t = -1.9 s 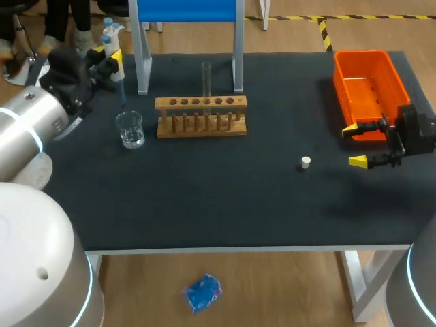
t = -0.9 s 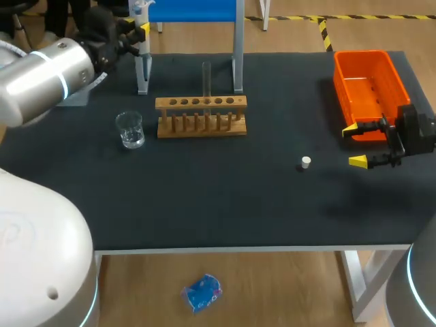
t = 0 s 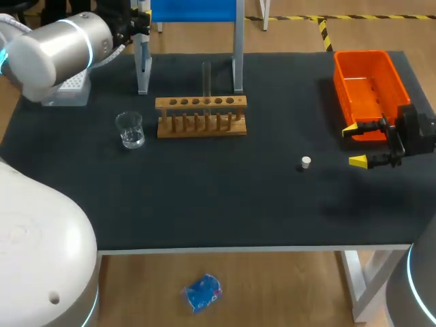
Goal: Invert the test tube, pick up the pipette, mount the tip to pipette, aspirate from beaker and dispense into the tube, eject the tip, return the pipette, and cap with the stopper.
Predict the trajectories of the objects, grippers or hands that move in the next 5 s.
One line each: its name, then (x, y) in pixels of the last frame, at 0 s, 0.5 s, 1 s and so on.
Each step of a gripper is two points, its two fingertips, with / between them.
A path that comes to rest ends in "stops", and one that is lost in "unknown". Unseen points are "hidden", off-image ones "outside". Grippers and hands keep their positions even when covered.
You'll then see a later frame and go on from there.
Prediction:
white and blue pipette: (144, 18) (148, 17) (147, 16) (147, 16) (148, 18) (149, 21) (150, 22) (149, 26) stops
robot's left gripper: (141, 9)/(149, 12) (146, 6)/(154, 8) (145, 7)/(153, 9) (144, 3)/(152, 5) (143, 10)/(151, 12) (142, 13)/(151, 15) (131, 8)/(161, 15) (121, 6)/(153, 13) (111, 7)/(142, 17) (86, 3)/(114, 18) (84, 13)/(102, 34)

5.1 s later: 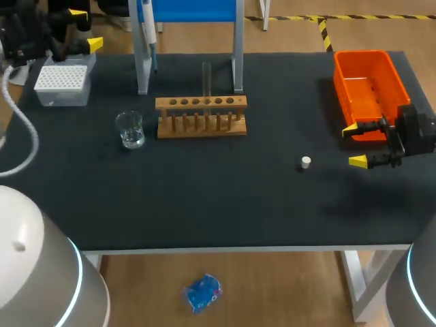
robot's left gripper: (88, 16)/(102, 38) (101, 47)/(101, 69) (103, 47)/(105, 70) (110, 37)/(115, 60) (136, 40)/(141, 64) (145, 41)/(149, 63) stops
robot's right gripper: (346, 160)/(340, 136) (346, 160)/(340, 136) (346, 160)/(340, 136) (346, 160)/(340, 136) (346, 160)/(340, 136) (346, 160)/(340, 136) (346, 160)/(340, 136) (338, 162)/(332, 138) (322, 167)/(319, 143) (314, 170)/(314, 146) (306, 170)/(307, 146)

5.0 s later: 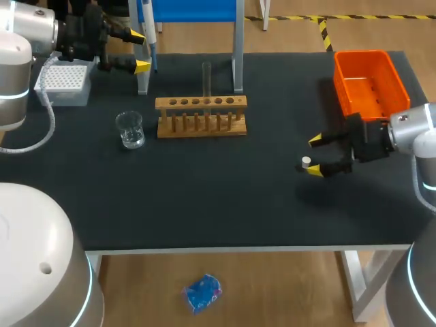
small white stopper: (306, 162) (306, 162) (306, 162) (306, 162) (305, 162) (305, 155) (295, 134) (275, 106) (255, 78) (241, 59) (236, 53)
robot's right gripper: (306, 170)/(307, 146) (301, 171)/(304, 148) (300, 172)/(302, 150) (299, 167)/(300, 156) (299, 163)/(300, 158) (299, 159)/(299, 154) (291, 133)/(291, 129) (269, 90)/(269, 85) (238, 63)/(238, 58) (236, 61)/(236, 56) (229, 53)/(229, 48)

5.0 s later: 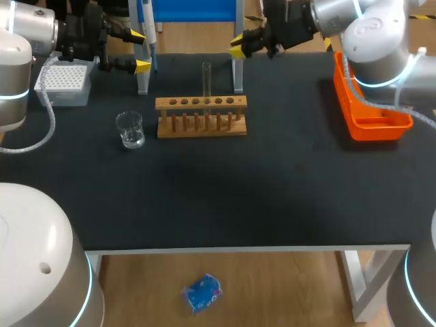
small white stopper: (236, 53) (210, 52) (205, 57) (207, 62) (207, 63) (206, 61) (206, 66) stops
robot's right gripper: (229, 53)/(229, 48) (203, 51)/(203, 47) (197, 57)/(198, 52) (199, 61)/(200, 57) (200, 63)/(201, 58) (198, 58)/(199, 54) (199, 65)/(200, 61) (200, 67)/(201, 63) (199, 67)/(203, 53) (199, 54)/(205, 32) (204, 46)/(205, 41)

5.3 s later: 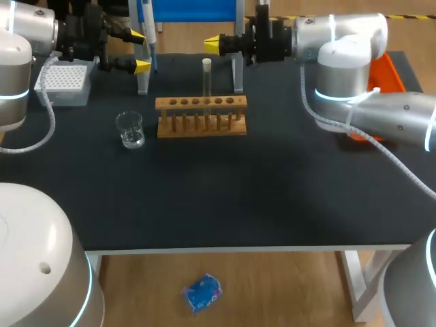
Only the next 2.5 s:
robot's right gripper: (202, 46)/(202, 45) (199, 51)/(199, 51) (199, 55)/(199, 55) (199, 59)/(199, 59) (200, 60)/(200, 60) (201, 56)/(201, 56)

